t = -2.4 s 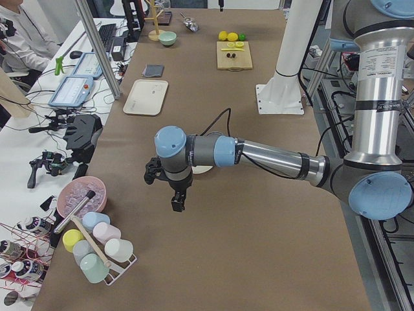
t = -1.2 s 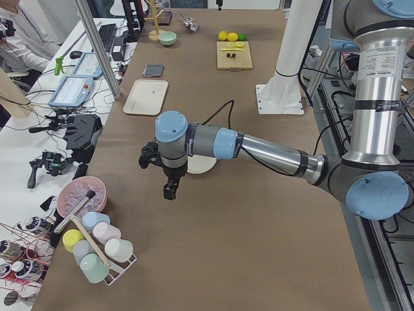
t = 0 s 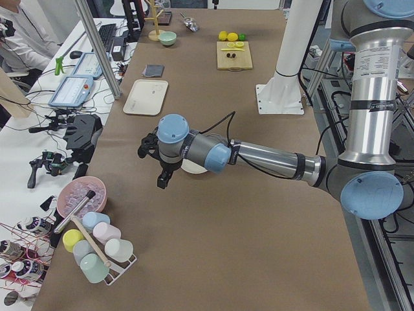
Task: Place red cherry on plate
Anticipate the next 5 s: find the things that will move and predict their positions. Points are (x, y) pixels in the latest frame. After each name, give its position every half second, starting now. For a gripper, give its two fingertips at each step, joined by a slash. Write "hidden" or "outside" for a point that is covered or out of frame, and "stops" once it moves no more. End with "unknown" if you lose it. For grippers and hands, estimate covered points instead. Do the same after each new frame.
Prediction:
round cream plate: (198, 161) (198, 160) (200, 156) (202, 152) (199, 138) (196, 116) (199, 100) (203, 96) (207, 93) stops
robot's left gripper: (172, 180)/(182, 162) (182, 181)/(191, 164) (189, 181)/(196, 166) (193, 175)/(195, 171) (191, 160)/(191, 159) (191, 129)/(191, 128) (199, 109)/(199, 108) (204, 104)/(205, 101) (196, 108)/(196, 96) (174, 121)/(177, 105) (150, 171)/(161, 153)
robot's right gripper: (213, 9)/(212, 3) (213, 9)/(211, 4) (213, 9)/(212, 4) (213, 9)/(211, 4) (213, 9)/(211, 4) (213, 9)/(211, 4) (213, 9)/(211, 4) (213, 9)/(211, 4) (211, 8)/(209, 3) (207, 13)/(206, 8) (206, 25)/(206, 20)

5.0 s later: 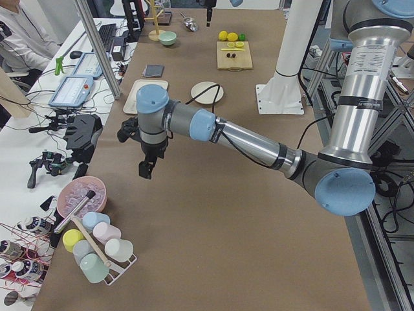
dark red cherry: (228, 55) (228, 55) (228, 55) (228, 55) (228, 55) (228, 55) (227, 54) (226, 54) (225, 54) (219, 65) (213, 78)
dark red cherry: (234, 56) (234, 56) (234, 56) (234, 56) (234, 56) (234, 56) (233, 56) (232, 56) (230, 56) (225, 67) (219, 79)
robot's left gripper: (149, 177)/(161, 158) (160, 235)/(173, 210) (161, 235)/(175, 211) (165, 226)/(177, 202) (165, 224)/(178, 199) (165, 224)/(178, 200) stops
robot's right gripper: (206, 26)/(206, 21) (213, 41)/(214, 34) (220, 51)/(222, 44) (222, 52)/(225, 47) (224, 54)/(226, 50) (226, 57)/(229, 53) (225, 54)/(226, 53) (224, 53)/(225, 52) (223, 54)/(224, 53) (215, 63)/(216, 61) (206, 77)/(208, 75)

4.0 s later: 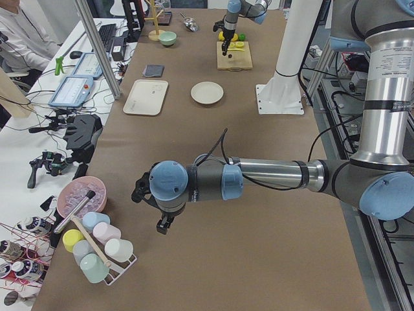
dark red cherry: (224, 54) (219, 66) (213, 79) (208, 89) stops
dark red cherry: (230, 56) (224, 68) (219, 80) (213, 91) stops
robot's left gripper: (167, 226)/(180, 201) (167, 226)/(180, 202) (167, 226)/(180, 202) (168, 226)/(180, 202) (170, 230)/(181, 205) (175, 233)/(182, 209) (176, 221)/(179, 199) (175, 220)/(178, 198) stops
robot's right gripper: (222, 55)/(223, 53) (214, 63)/(216, 61) (205, 77)/(207, 75) (201, 80)/(206, 75) (198, 64)/(203, 56) (192, 44)/(195, 36) (195, 22)/(196, 14) (209, 7)/outside (216, 6)/outside stops

